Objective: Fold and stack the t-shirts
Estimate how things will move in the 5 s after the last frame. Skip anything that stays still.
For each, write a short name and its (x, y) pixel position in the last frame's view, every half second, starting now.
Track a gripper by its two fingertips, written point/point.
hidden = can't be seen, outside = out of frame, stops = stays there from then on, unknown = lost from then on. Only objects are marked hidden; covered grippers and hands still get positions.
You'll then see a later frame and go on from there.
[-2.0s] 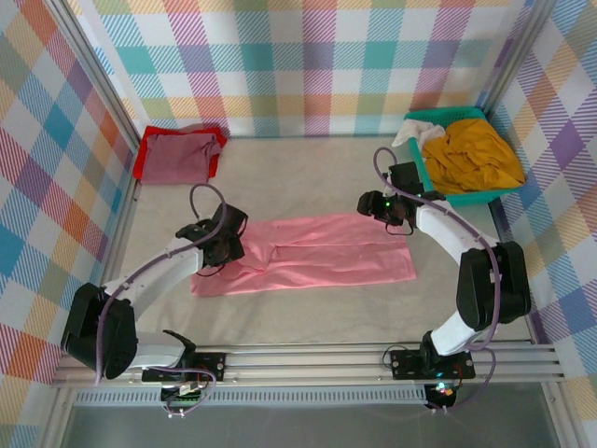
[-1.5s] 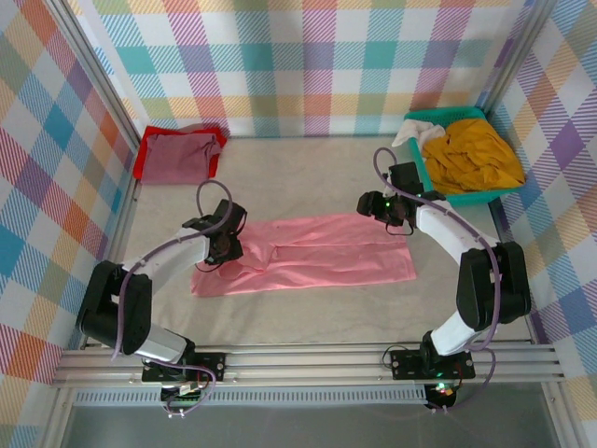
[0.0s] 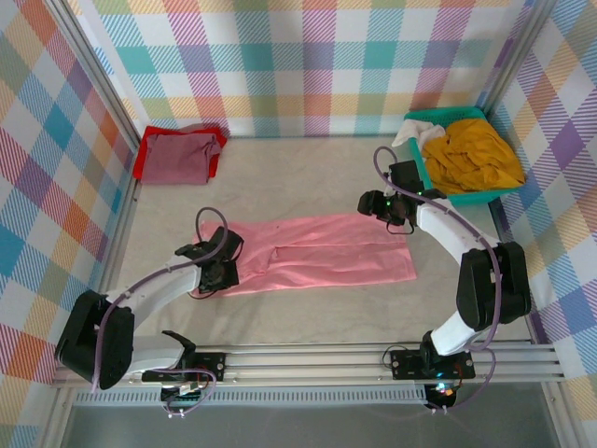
pink t-shirt: (304, 254) (301, 257) (300, 259) (301, 252) (304, 246) (302, 249) (303, 242) (305, 235) stops
robot's left gripper: (222, 281)/(223, 281) (210, 286)/(223, 282) (219, 260)/(219, 260) (228, 236)/(228, 236) (267, 172)/(267, 172) (285, 159)/(285, 159) (246, 163)/(246, 163) (259, 180)/(260, 180) (280, 164)/(280, 164) (234, 161)/(235, 161) (258, 203)/(258, 203)
robot's right gripper: (362, 207)/(380, 213) (364, 211)/(381, 216) (375, 221)/(375, 221) (378, 234)/(378, 234) (357, 273)/(357, 273) (322, 264)/(323, 264) (320, 214)/(320, 214) (337, 213)/(337, 213) (360, 213)/(360, 213) (357, 208)/(357, 208) (329, 203)/(329, 203)

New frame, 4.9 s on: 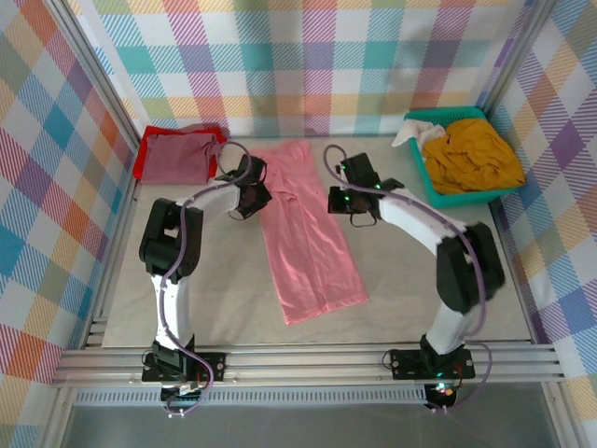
pink t-shirt: (306, 233) (305, 222) (303, 215) stops
robot's left gripper: (259, 203)/(259, 203) (274, 178)/(274, 178) (273, 187)/(273, 187) (251, 211)/(251, 211) (255, 276)/(263, 274) (261, 286)/(270, 284) (267, 290)/(273, 289) (269, 288)/(269, 287) stops
robot's right gripper: (332, 203)/(332, 203) (332, 211)/(332, 211) (335, 197)/(335, 197) (340, 209)/(340, 209) (342, 263)/(347, 264) (345, 260)/(353, 262) (347, 262)/(354, 263) (343, 273)/(352, 277) (337, 286)/(345, 290) (339, 287)/(348, 292) (337, 287)/(337, 287)

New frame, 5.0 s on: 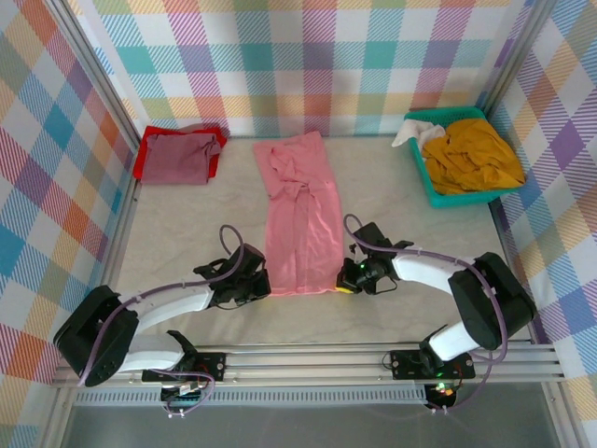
pink t-shirt: (302, 216) (295, 228) (295, 229) (294, 219) (294, 208) (294, 200) (294, 198) (294, 197) (294, 198) (289, 210) (287, 213)
robot's left gripper: (266, 289)/(267, 289) (260, 307)/(260, 307) (257, 300)/(257, 300) (254, 257)/(254, 257) (257, 217)/(257, 217) (259, 208)/(260, 208) (246, 169)/(258, 164) (264, 228)/(264, 228) (268, 238)/(268, 238) (256, 256)/(259, 255) (239, 269)/(248, 263)
robot's right gripper: (337, 287)/(337, 287) (334, 303)/(334, 303) (334, 297)/(334, 297) (328, 251)/(328, 251) (326, 219)/(326, 219) (328, 207)/(328, 207) (341, 169)/(348, 174) (332, 237)/(332, 237) (323, 242)/(323, 242) (331, 256)/(331, 256) (331, 244)/(332, 245)

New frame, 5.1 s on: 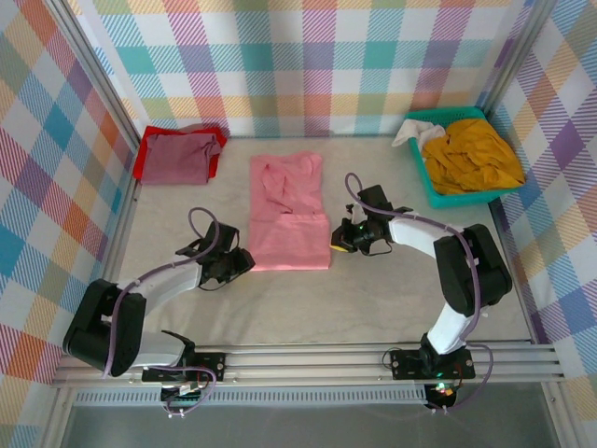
pink t-shirt: (287, 213) (287, 213) (287, 213) (287, 213) (287, 213) (287, 213) (287, 214) (287, 214) (286, 215) (287, 219) (290, 229)
robot's left gripper: (240, 269)/(249, 264) (242, 271)/(251, 265) (243, 270)/(251, 265) (244, 269)/(251, 265) (251, 261)/(254, 259) (258, 251)/(258, 251) (251, 260)/(251, 260) stops
robot's right gripper: (331, 244)/(332, 245) (331, 245)/(334, 246) (332, 248)/(336, 250) (332, 247)/(336, 249) (334, 246)/(338, 248) (333, 248)/(340, 251) (324, 260)/(333, 265) (323, 264)/(332, 269) (322, 263)/(331, 269) (323, 263)/(327, 266) (324, 256)/(324, 256)

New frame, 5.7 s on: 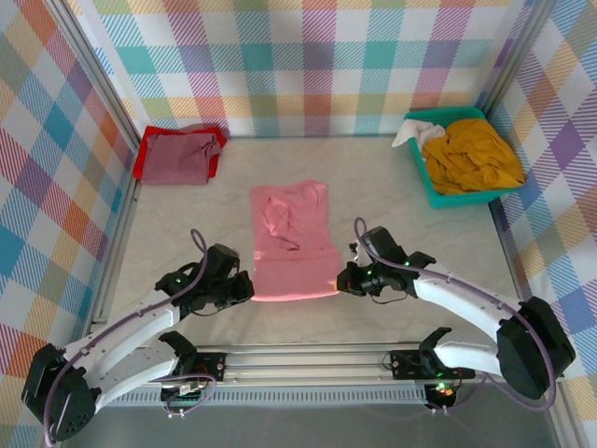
pink t-shirt: (293, 243) (291, 221) (292, 217) (292, 211) (292, 211) (292, 211) (294, 210) (296, 210) (295, 208) (282, 199) (244, 169)
robot's left gripper: (251, 291)/(251, 291) (247, 230)/(247, 230) (246, 202)/(247, 202) (242, 163)/(256, 159) (256, 214)/(267, 210) (249, 221)/(261, 214) (249, 220)/(260, 213) (260, 214)/(268, 211) (273, 209)/(273, 209) (252, 184)/(252, 184) (224, 148)/(224, 148)
robot's right gripper: (337, 286)/(337, 286) (326, 222)/(326, 222) (327, 200)/(327, 200) (319, 163)/(329, 168) (316, 205)/(317, 205) (318, 220)/(318, 220) (318, 220)/(318, 220) (318, 219)/(318, 219) (319, 214)/(322, 216) (337, 182)/(349, 186) (339, 201)/(354, 206)

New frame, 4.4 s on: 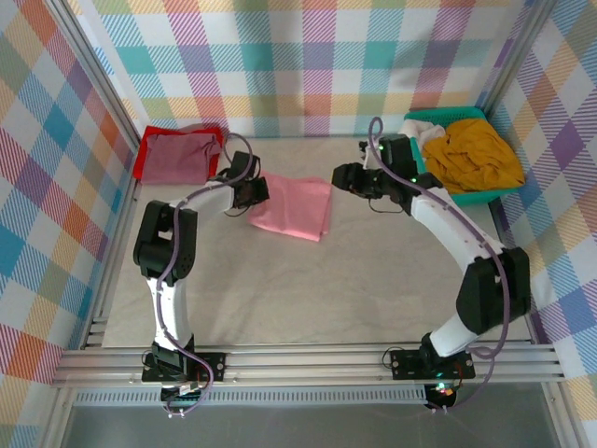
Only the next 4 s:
pink t-shirt: (290, 205) (247, 174) (230, 150) (207, 138) (190, 150) stops
robot's left gripper: (259, 194)/(259, 194) (228, 151)/(228, 151) (215, 130)/(216, 130) (188, 116)/(188, 116) (152, 138)/(165, 137) (128, 150)/(152, 140) (183, 215)/(215, 208) (182, 231)/(214, 225) (192, 225)/(223, 223)
robot's right gripper: (332, 179)/(341, 182) (339, 201)/(355, 205) (337, 204)/(352, 209) (337, 203)/(352, 209) (335, 197)/(351, 203) (335, 191)/(358, 197) (376, 201)/(409, 201) (398, 212)/(431, 215) (391, 224)/(423, 222)

